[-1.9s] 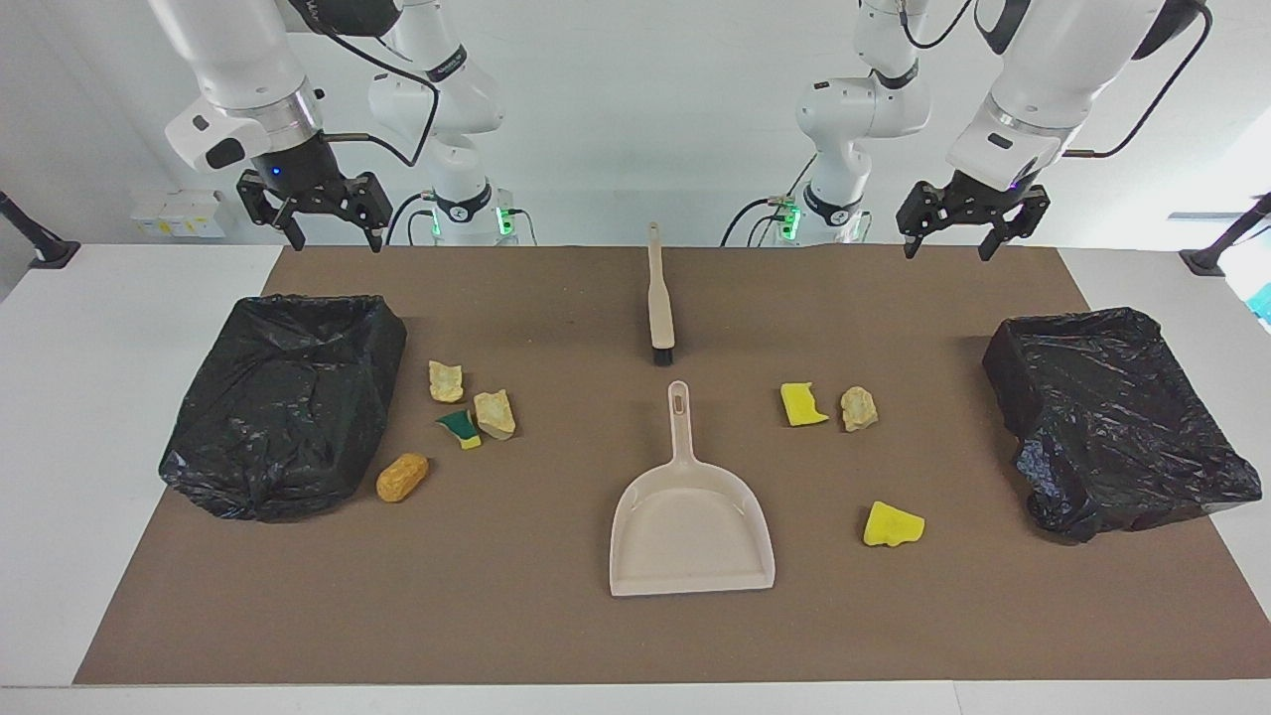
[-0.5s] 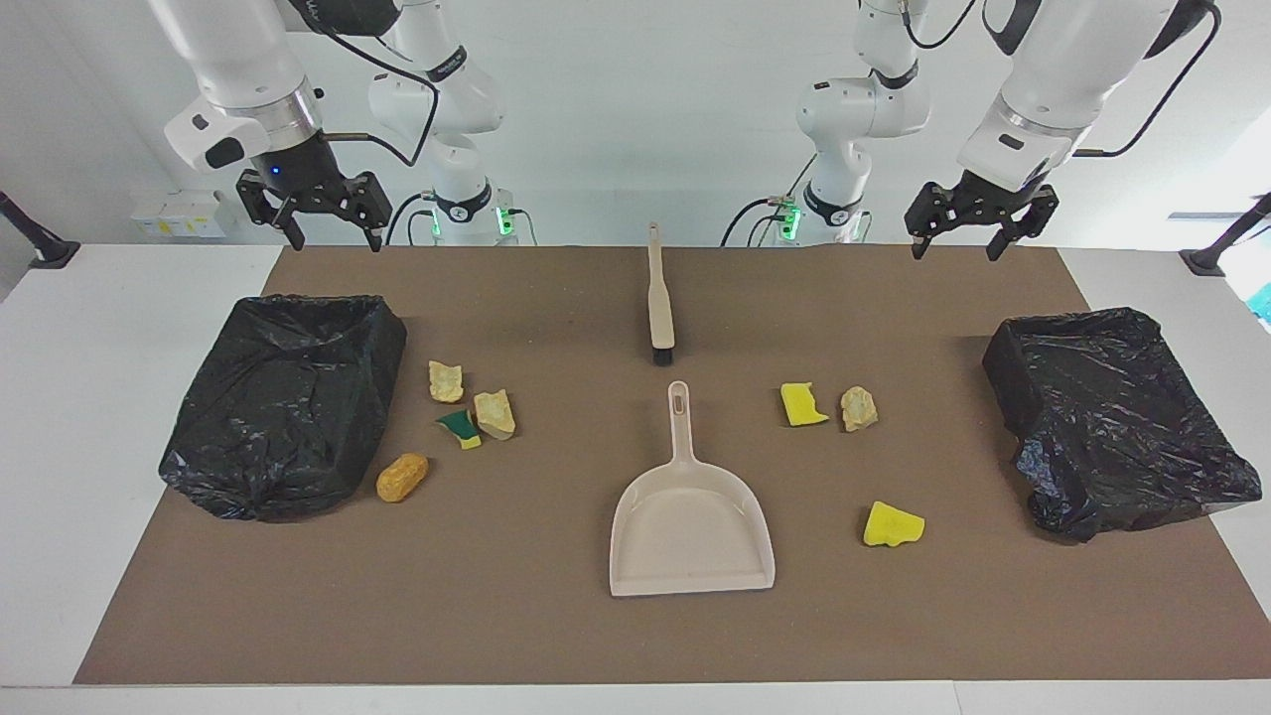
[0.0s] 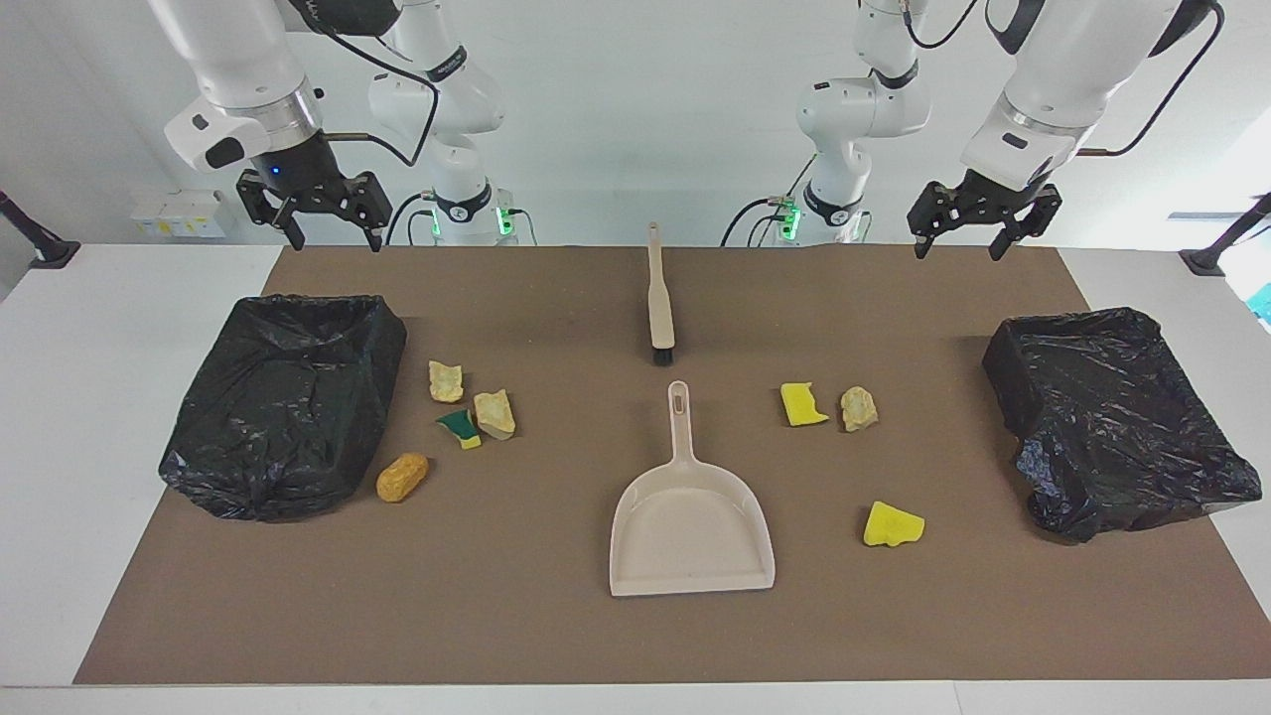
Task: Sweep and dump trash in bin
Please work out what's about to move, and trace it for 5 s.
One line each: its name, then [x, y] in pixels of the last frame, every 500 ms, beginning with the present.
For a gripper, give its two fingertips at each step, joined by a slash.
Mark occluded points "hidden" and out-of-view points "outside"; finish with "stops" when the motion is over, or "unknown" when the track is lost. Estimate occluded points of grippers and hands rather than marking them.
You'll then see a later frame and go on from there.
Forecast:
beige dustpan: [689, 516] [689, 516] [689, 516] [689, 516] [689, 516] [689, 516] [689, 516] [689, 516] [689, 518] [673, 516] [649, 505]
beige hand brush: [659, 302] [659, 302] [659, 302] [659, 302] [659, 302] [659, 302] [659, 302] hidden hidden hidden [689, 298]
robot's left gripper: [924, 253]/[993, 253] [916, 253]/[985, 254] [873, 268]/[940, 273] [783, 278]/[845, 283] [704, 264]/[759, 268] [651, 260]/[700, 260] [627, 246]/[673, 247] [628, 256]/[674, 256] [641, 260]/[661, 260] [647, 261]/[661, 261] [660, 253]/[673, 253]
robot's right gripper: [303, 245]/[375, 247] [311, 255]/[382, 256] [350, 312]/[420, 308] [412, 362]/[479, 353] [511, 390]/[574, 381] [573, 420]/[633, 415] [636, 435]/[692, 432] [664, 435]/[702, 431] [659, 438]/[697, 435] [647, 439]/[666, 437] [613, 429]/[632, 424]

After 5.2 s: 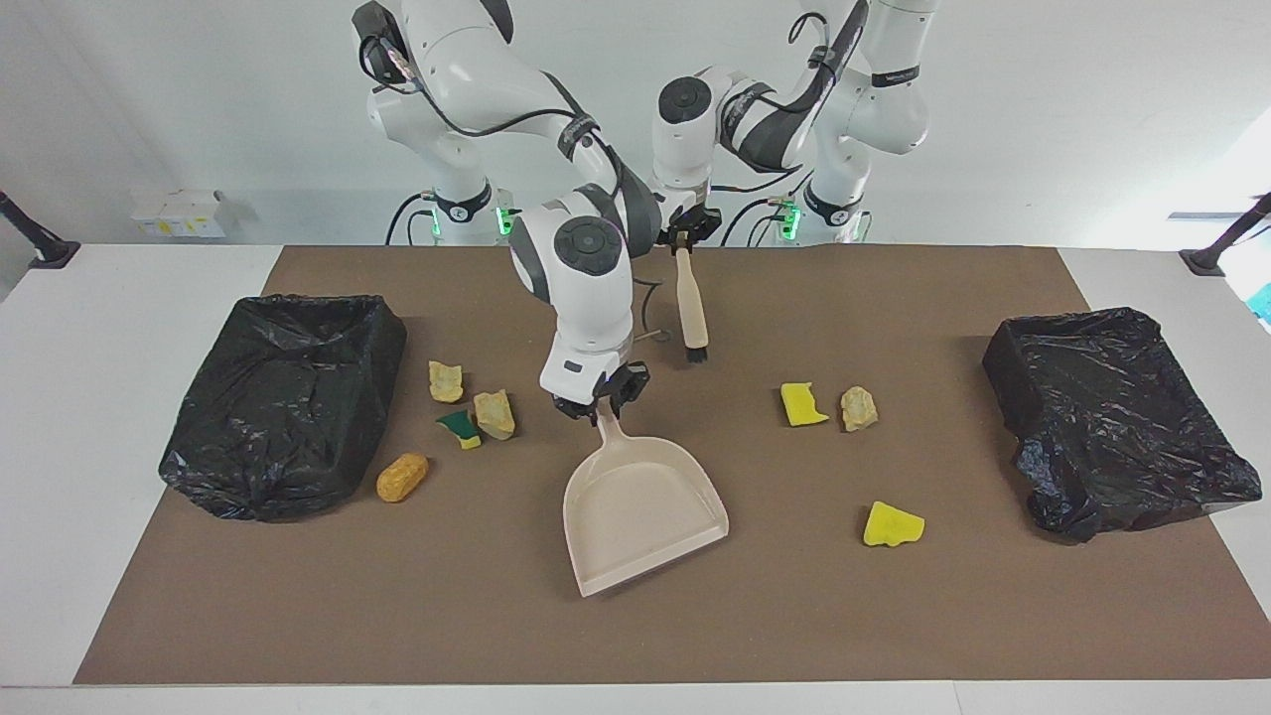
beige dustpan: [639, 498] [632, 451] [645, 416] [660, 406] [662, 404] [664, 390] [669, 379] stops
beige hand brush: [689, 298] [758, 312] [813, 325] [883, 337] [912, 357] [879, 367] [801, 361] [719, 346] [763, 369] [854, 415] [950, 468]
notched yellow sponge piece: [802, 405] [802, 405] [802, 405] [802, 405] [802, 405] [796, 404] [751, 391] [662, 363] stops
tan pastry piece: [858, 407] [858, 407] [858, 407] [858, 407] [858, 407] [846, 406] [781, 399] [690, 382] [686, 377] stops
robot's left gripper: [670, 253]/[683, 251] [733, 260]/[748, 259] [781, 268]/[796, 266] [848, 278]/[863, 273] [882, 296]/[896, 292] [860, 318]/[873, 315] [786, 309]/[800, 309] [713, 292]/[727, 294] [753, 311]/[767, 313] [840, 350]/[856, 351] [954, 402]/[972, 406]
robot's right gripper: [597, 423]/[616, 417] [564, 389]/[581, 378] [572, 374]/[583, 359] [588, 379]/[595, 364] [589, 386]/[594, 370] [594, 377]/[596, 361] [596, 378]/[596, 362] [607, 379]/[607, 364] [608, 380]/[608, 365] [602, 377]/[603, 361] [600, 372]/[602, 357]

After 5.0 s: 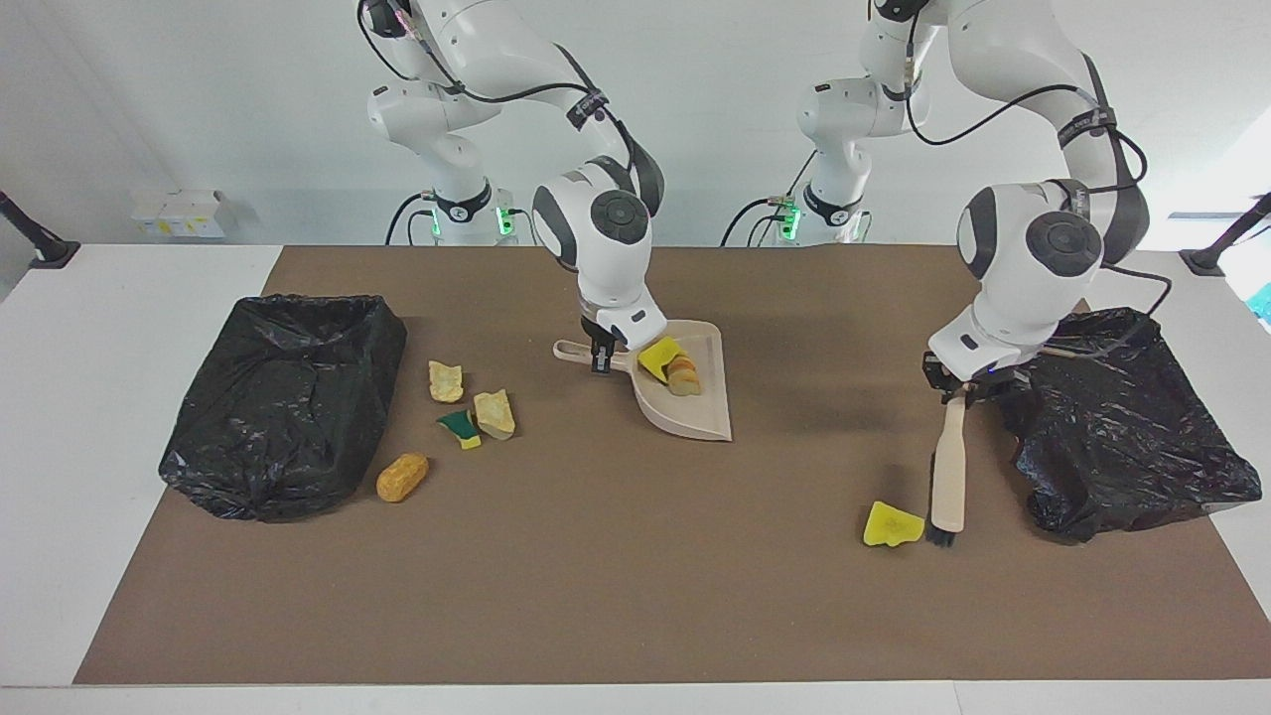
beige dustpan: [671, 375] [671, 375] [671, 375] [678, 375] [681, 375] [679, 375] [672, 375] [657, 374] [625, 368] [562, 359] [461, 351]
beige hand brush: [949, 467] [967, 508] [926, 499] [849, 449] [762, 391] [735, 367] [755, 360] [772, 345] [765, 313] [729, 286] [700, 282]
notched yellow sponge piece: [659, 357] [659, 357] [661, 357] [670, 355] [673, 353] [673, 352] [665, 351] [649, 350] [617, 345] [554, 337] [456, 330]
tan pastry piece: [683, 373] [683, 373] [685, 373] [692, 375] [693, 371] [692, 367] [685, 368] [671, 366] [641, 360] [580, 351] [484, 344]
yellow sponge wedge: [892, 524] [892, 524] [876, 518] [801, 474] [720, 418] [684, 395] [688, 404] [685, 409] [661, 404] [600, 394] [499, 385]
robot's left gripper: [949, 400]/[967, 403] [977, 441]/[995, 446] [947, 437]/[964, 444] [888, 402]/[901, 411] [805, 347]/[815, 357] [768, 322]/[779, 330] [797, 319]/[810, 326] [784, 298]/[799, 300] [761, 260]/[775, 260] [711, 234]/[724, 233] [679, 237]/[692, 237]
robot's right gripper: [600, 372]/[602, 357] [600, 371]/[602, 355] [601, 370]/[604, 354] [609, 364]/[613, 349] [610, 362]/[614, 347] [610, 362]/[614, 347] [610, 363]/[614, 348] [593, 365]/[597, 350] [552, 364]/[555, 347] [487, 365]/[489, 347] [379, 367]/[381, 348]

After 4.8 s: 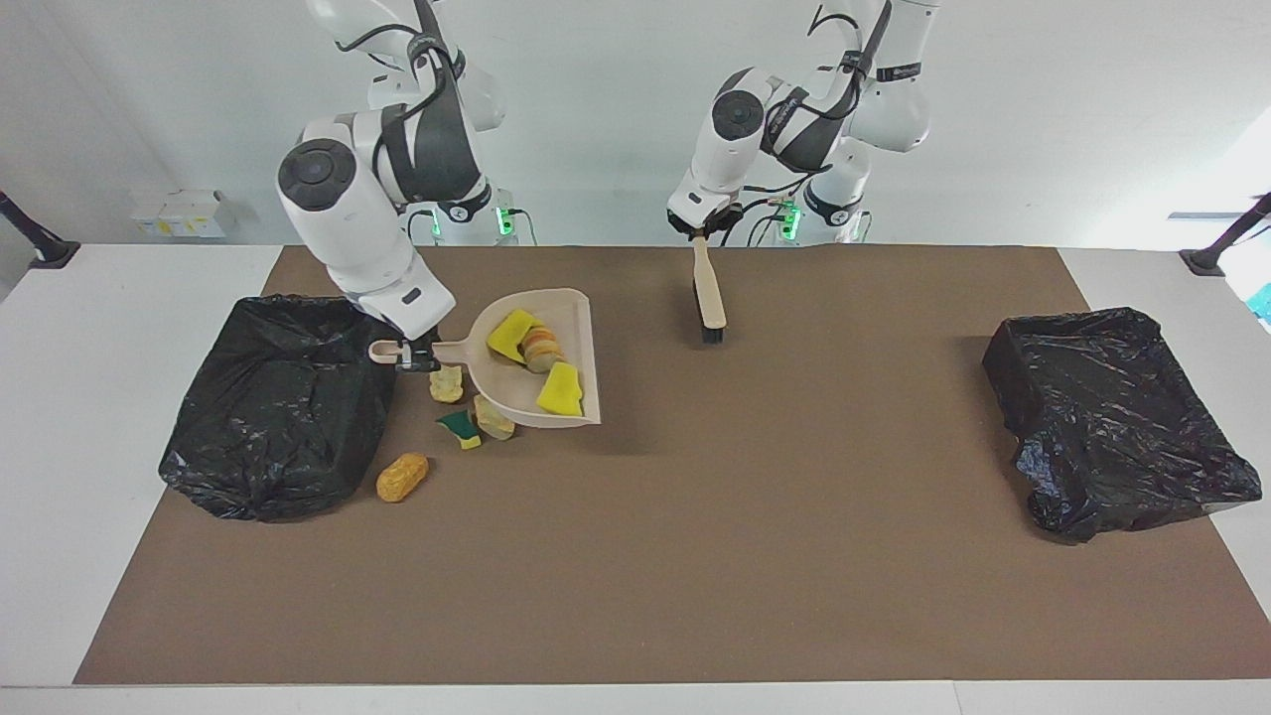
beige dustpan: [520, 355] [395, 346] [308, 348] [221, 367] [214, 355] [206, 347] [194, 344] [193, 338] [197, 329] [209, 324] [235, 326]
beige hand brush: [707, 284] [691, 280] [687, 280] stops
notched yellow sponge piece: [512, 334] [395, 326] [306, 322] [229, 337] [246, 328] [263, 328] [270, 341] [274, 365] [278, 376] stops
tan pastry piece: [540, 348] [422, 340] [334, 340] [253, 361] [260, 357] [288, 364] [326, 380] stops
yellow sponge wedge: [560, 391] [433, 378] [336, 379] [238, 404] [231, 399] [222, 395] [211, 394] [217, 388] [249, 373] [262, 386] [256, 413]
robot's left gripper: [689, 238]/[701, 238] [675, 236]/[688, 235] [666, 237]/[679, 236] [652, 237]/[688, 233] [677, 240]/[725, 236] [743, 239]/[799, 240] [843, 263]/[906, 264] [886, 272]/[951, 270] [906, 280]/[972, 278] [921, 287]/[990, 285] [920, 287]/[989, 285]
robot's right gripper: [436, 368]/[438, 349] [309, 363]/[311, 344] [209, 348]/[215, 329] [110, 338]/[124, 320] [94, 318]/[111, 302] [106, 286]/[125, 270] [90, 279]/[110, 264] [106, 260]/[127, 246] [97, 264]/[112, 246] [92, 265]/[106, 246] [124, 271]/[140, 254]

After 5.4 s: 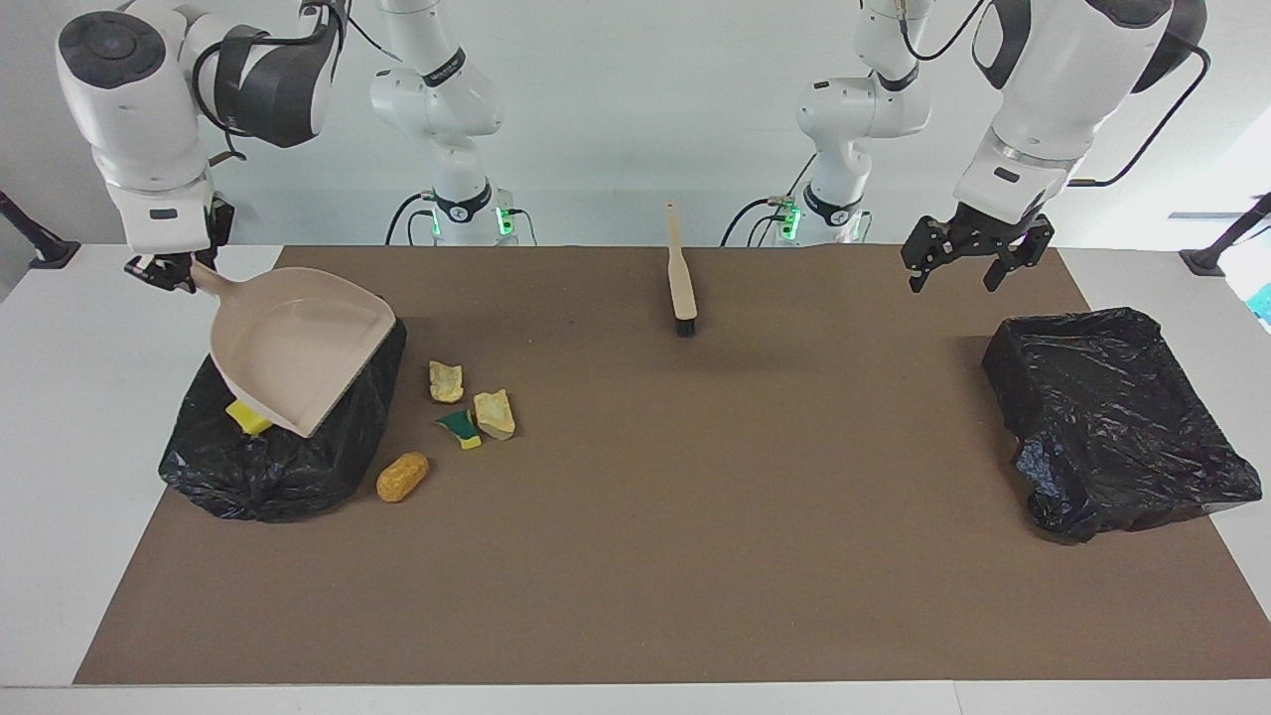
beige dustpan: [290, 344] [361, 365] [459, 393] [592, 418] [662, 455] [692, 474] [683, 479] stops
robot's left gripper: [920, 286]/[988, 284] [919, 286]/[988, 283] [919, 286]/[988, 283] [920, 286]/[988, 283] [920, 286]/[989, 283] [925, 286]/[994, 283] [925, 286]/[994, 283] [925, 286]/[994, 283] [933, 282]/[1002, 279] [926, 278]/[996, 275] [857, 322]/[924, 323]
robot's right gripper: [186, 287]/[204, 271] [299, 291]/[321, 281] [427, 309]/[448, 303] [568, 334]/[589, 332] [649, 377]/[669, 375] [675, 396]/[694, 394] [659, 402]/[691, 400] [629, 337]/[686, 333] [633, 267]/[686, 262] [648, 242]/[698, 238] [650, 236]/[695, 233]

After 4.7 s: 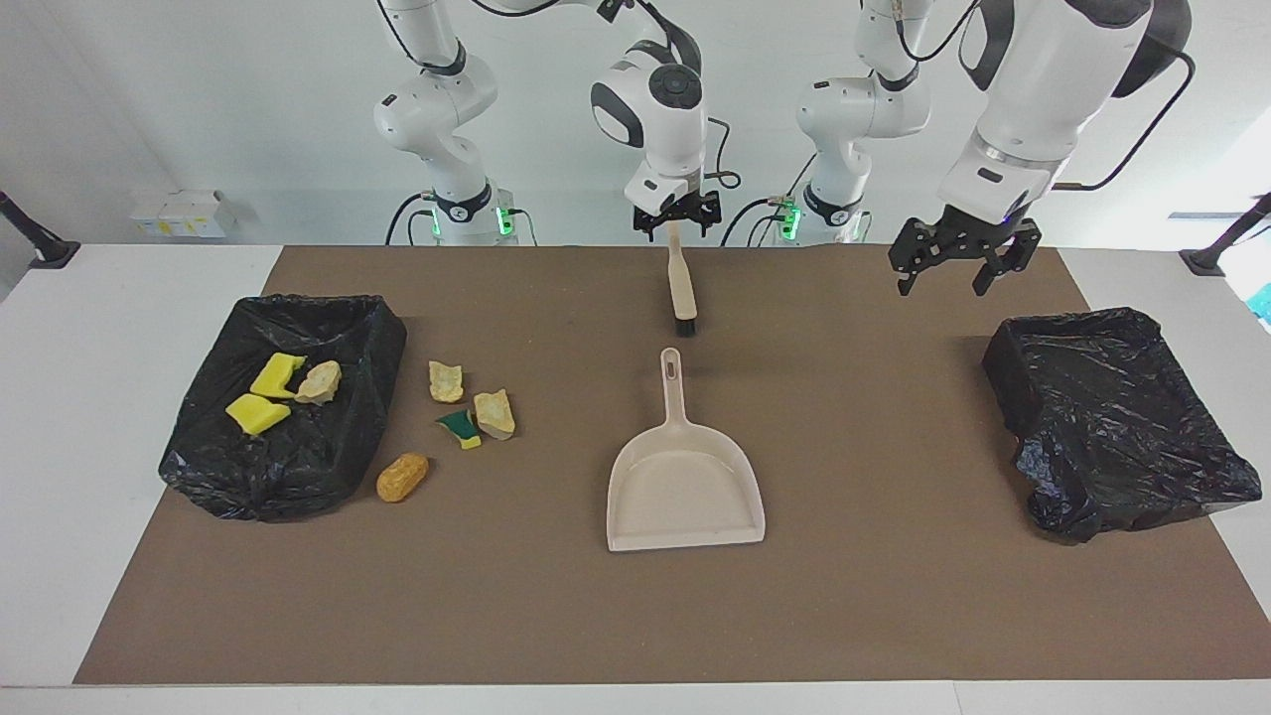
beige dustpan: [683, 479] [683, 479] [683, 479] [683, 479] [683, 479] [677, 476] [669, 476] [686, 470] [715, 439] [733, 403] [741, 401]
beige hand brush: [679, 276] [679, 276] [679, 276] [677, 276] [653, 286] [603, 304] [517, 346] [429, 401] [388, 443] [446, 432] [516, 413]
orange-brown bread roll: [403, 477] [403, 477] [403, 477] [403, 477] [403, 477] [403, 477] [403, 477] [403, 477] [403, 476] [408, 463] [429, 425]
green and yellow sponge piece: [461, 427] [461, 427] [461, 427] [461, 427] [461, 427] [461, 427] [461, 427] [461, 427] [461, 427] [474, 422] [530, 403]
tan pastry piece: [495, 413] [495, 413] [495, 413] [495, 413] [495, 413] [495, 413] [495, 413] [495, 413] [495, 413] [506, 408] [556, 389]
robot's left gripper: [907, 289]/[977, 289] [814, 339]/[879, 343] [725, 375]/[784, 378] [683, 397]/[739, 399] [644, 397]/[698, 397] [657, 399]/[679, 399] [662, 394]/[680, 396] [713, 385]/[731, 392] [787, 371]/[802, 384] [813, 351]/[822, 367] [816, 366]/[822, 382]
robot's right gripper: [654, 238]/[702, 234] [645, 236]/[689, 234] [652, 236]/[687, 234] [665, 237]/[677, 236] [661, 237]/[673, 236] [612, 251]/[625, 253] [534, 289]/[548, 292] [411, 343]/[427, 346] [375, 387]/[392, 390] [431, 377]/[447, 376] [486, 351]/[502, 349]

